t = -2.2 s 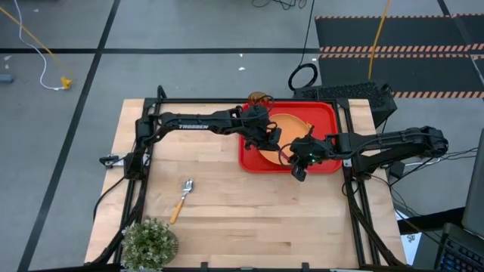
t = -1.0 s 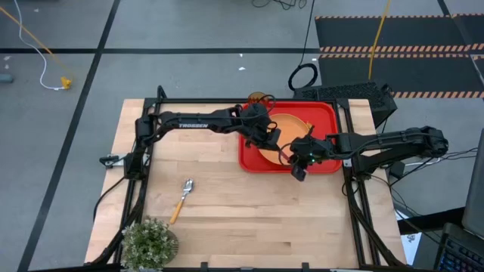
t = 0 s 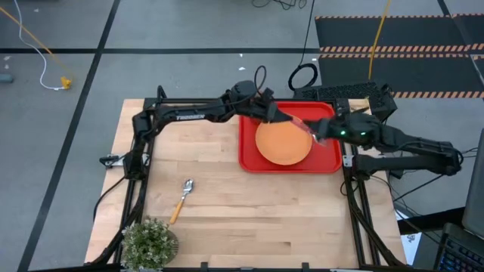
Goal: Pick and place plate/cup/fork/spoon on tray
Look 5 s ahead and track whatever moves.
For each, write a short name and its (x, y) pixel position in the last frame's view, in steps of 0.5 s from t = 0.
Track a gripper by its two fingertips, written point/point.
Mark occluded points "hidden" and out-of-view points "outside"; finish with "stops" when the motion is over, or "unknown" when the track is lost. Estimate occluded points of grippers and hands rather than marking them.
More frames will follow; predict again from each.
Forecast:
pink-handled fork: (306, 130) (303, 98) (289, 62) (291, 70) (290, 77) (291, 85) (292, 87) (291, 84) (291, 83) (300, 81) (312, 78)
robot's left gripper: (291, 120)/(292, 120) (284, 92)/(284, 92) (269, 65)/(270, 66) (273, 77)/(274, 79) (274, 86)/(275, 88) (275, 88)/(276, 90) (280, 92)/(281, 94) (278, 88)/(279, 90) (278, 90)/(279, 92) (272, 85)/(279, 98) (255, 80)/(267, 93)
robot's right gripper: (303, 121)/(306, 122) (328, 88)/(328, 91) (318, 83)/(313, 89) (306, 74)/(296, 80) (303, 75)/(294, 81) (300, 77)/(294, 81) (295, 80)/(293, 82) (296, 79)/(293, 81) (294, 80)/(293, 81) (297, 77)/(295, 78) (311, 74)/(310, 75)

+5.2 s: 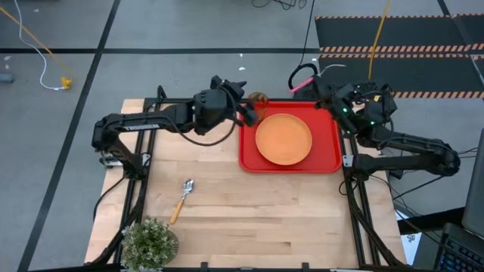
pink-handled fork: (316, 76) (313, 93) (306, 113) (308, 132) (310, 144) (312, 144) (314, 140) (324, 138) (321, 139) (318, 139) (316, 139)
robot's left gripper: (246, 81)/(259, 93) (231, 86)/(240, 94) (226, 95)/(234, 102) (225, 92)/(233, 98) (226, 95)/(234, 101) (226, 98)/(234, 104) (228, 103)/(235, 109) (228, 105)/(236, 111) (229, 108)/(237, 114) stops
robot's right gripper: (314, 76)/(314, 77) (312, 91)/(312, 92) (303, 114)/(303, 114) (304, 134)/(305, 135) (309, 147)/(310, 147) (310, 145)/(311, 145) (310, 140)/(312, 140) (322, 139)/(323, 139) (320, 140)/(322, 140) (317, 140)/(319, 140) (315, 140)/(317, 140)

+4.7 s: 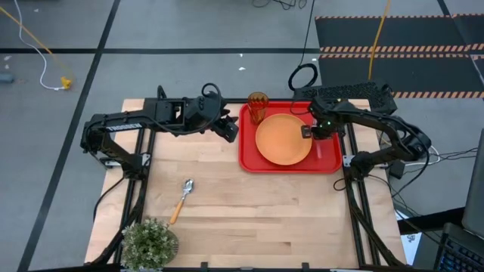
robot's left gripper: (230, 111)/(238, 117) (230, 111)/(238, 117) (230, 110)/(237, 117) (230, 110)/(237, 117) (230, 110)/(237, 117) (228, 112)/(235, 118) (228, 112)/(235, 118) (228, 112)/(235, 118) (228, 112)/(235, 118) (226, 113)/(234, 119) (207, 142)/(215, 146)

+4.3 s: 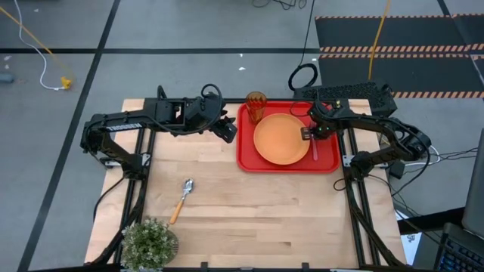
orange-handled spoon: (181, 201) (181, 201) (181, 201) (181, 201) (181, 201) (182, 201) (182, 201) (188, 195) (203, 181) (219, 163) (234, 136)
robot's left gripper: (228, 112)/(235, 118) (210, 126)/(219, 131) (196, 166)/(204, 169) (181, 188)/(189, 192) (179, 195)/(187, 200) (181, 195)/(189, 198) (184, 194)/(187, 196) (186, 194)/(187, 195) (199, 183)/(200, 183) (221, 159)/(222, 159) (236, 127)/(237, 127)
robot's right gripper: (315, 137)/(315, 137) (321, 139)/(321, 139) (319, 136)/(319, 136) (319, 135)/(319, 135) (318, 135)/(318, 135) (317, 137)/(317, 137) (316, 138)/(316, 138) (313, 136)/(313, 136) (295, 127)/(295, 127) (287, 138)/(287, 138) (268, 147)/(268, 145)

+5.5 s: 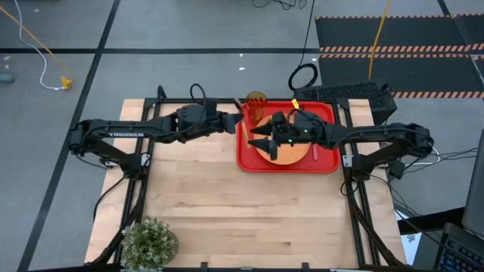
orange-handled spoon: (242, 121) (243, 118) (243, 117) (251, 105) (262, 86) (268, 77) (265, 81) (263, 85) (262, 87) (261, 88) (257, 83)
robot's left gripper: (242, 114)/(243, 114) (243, 110)/(244, 111) (244, 109)/(244, 109) (243, 110)/(246, 111) (237, 104)/(241, 107) (251, 112)/(253, 115) (256, 116)/(258, 118) (260, 112)/(263, 114) (267, 115)/(268, 117) (267, 116)/(268, 116) (265, 111)/(266, 112)
robot's right gripper: (249, 140)/(251, 131) (245, 134)/(248, 127) (247, 129)/(247, 128) (249, 121)/(250, 121) (265, 99)/(265, 98) (267, 96)/(267, 96) (266, 100)/(265, 100) (262, 105)/(262, 105) (262, 105)/(262, 105) (262, 107)/(262, 107) (264, 98)/(264, 98)

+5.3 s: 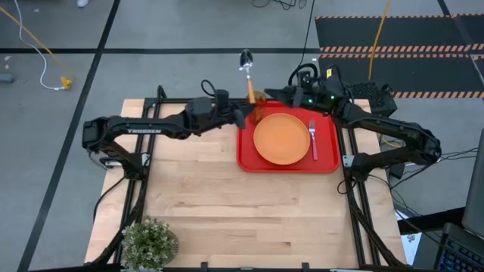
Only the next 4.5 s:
orange-handled spoon: (249, 78) (240, 83) (238, 86) (236, 89) (234, 90) (234, 90) (233, 91) (245, 95) (264, 102) (284, 109)
robot's left gripper: (256, 104)/(257, 104) (244, 103)/(245, 104) (238, 105)/(239, 105) (235, 105)/(237, 106) (234, 106)/(236, 107) (233, 105)/(235, 106) (234, 108)/(236, 109) (234, 112)/(242, 117) (227, 114)/(233, 118) (222, 113)/(228, 117)
robot's right gripper: (267, 89)/(266, 90) (271, 76)/(278, 71) (246, 86)/(253, 81) (234, 93)/(240, 87) (229, 91)/(235, 85) (231, 90)/(234, 87) (232, 89)/(233, 89) (234, 94)/(235, 93) (256, 102)/(257, 101) (281, 113)/(283, 112)

